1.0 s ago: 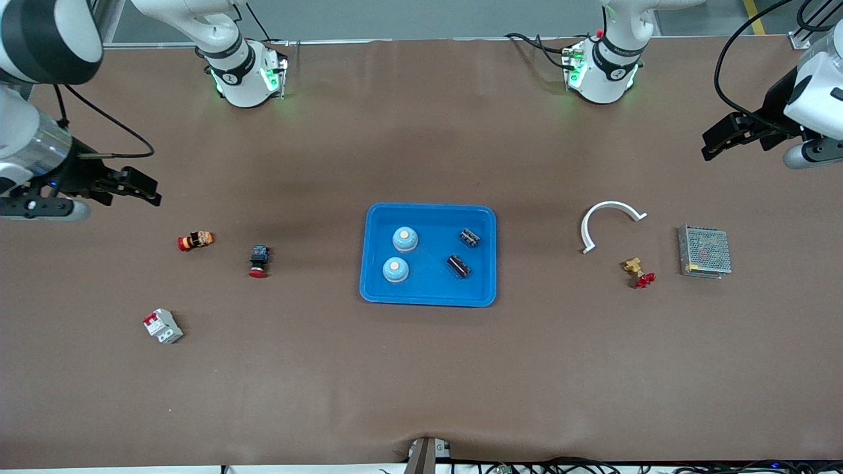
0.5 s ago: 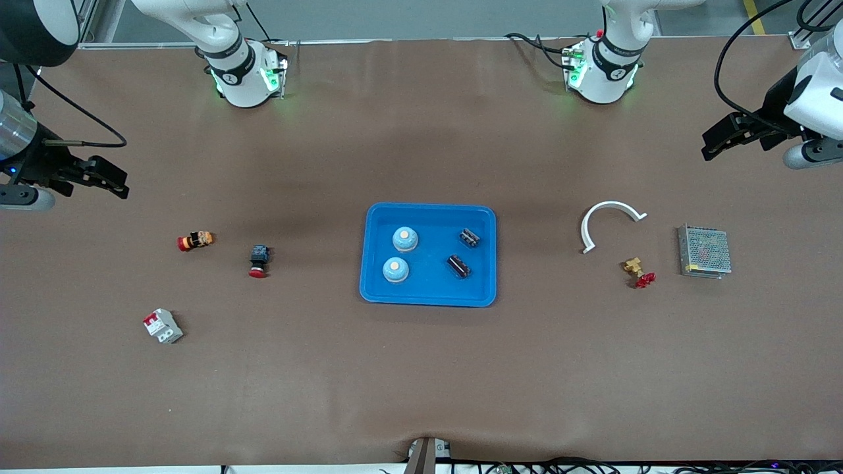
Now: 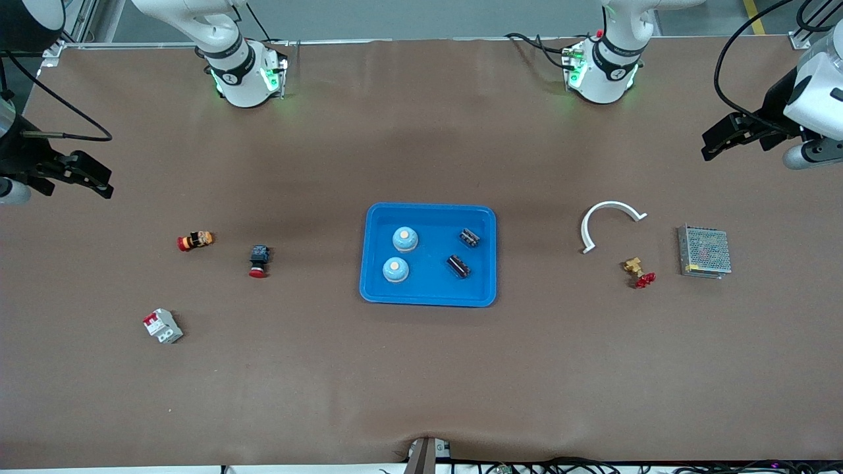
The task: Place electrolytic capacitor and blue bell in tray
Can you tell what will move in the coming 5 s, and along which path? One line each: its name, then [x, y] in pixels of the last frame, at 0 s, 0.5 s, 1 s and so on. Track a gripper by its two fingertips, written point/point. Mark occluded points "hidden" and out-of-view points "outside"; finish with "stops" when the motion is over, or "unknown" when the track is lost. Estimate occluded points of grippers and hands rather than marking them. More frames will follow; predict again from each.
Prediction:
robot's left gripper: [706, 156]/[760, 147] [706, 157]/[759, 148] [706, 157]/[759, 147] [705, 157]/[759, 147] [708, 156]/[761, 146] [708, 154]/[761, 144] [712, 153]/[765, 144] [717, 152]/[772, 143] [727, 146]/[782, 138] [718, 140]/[774, 133] [718, 140]/[774, 133]
robot's right gripper: [55, 192]/[109, 194] [30, 186]/[86, 191] [29, 186]/[85, 191] [27, 186]/[83, 190] [24, 186]/[80, 191] [17, 185]/[72, 191] stops

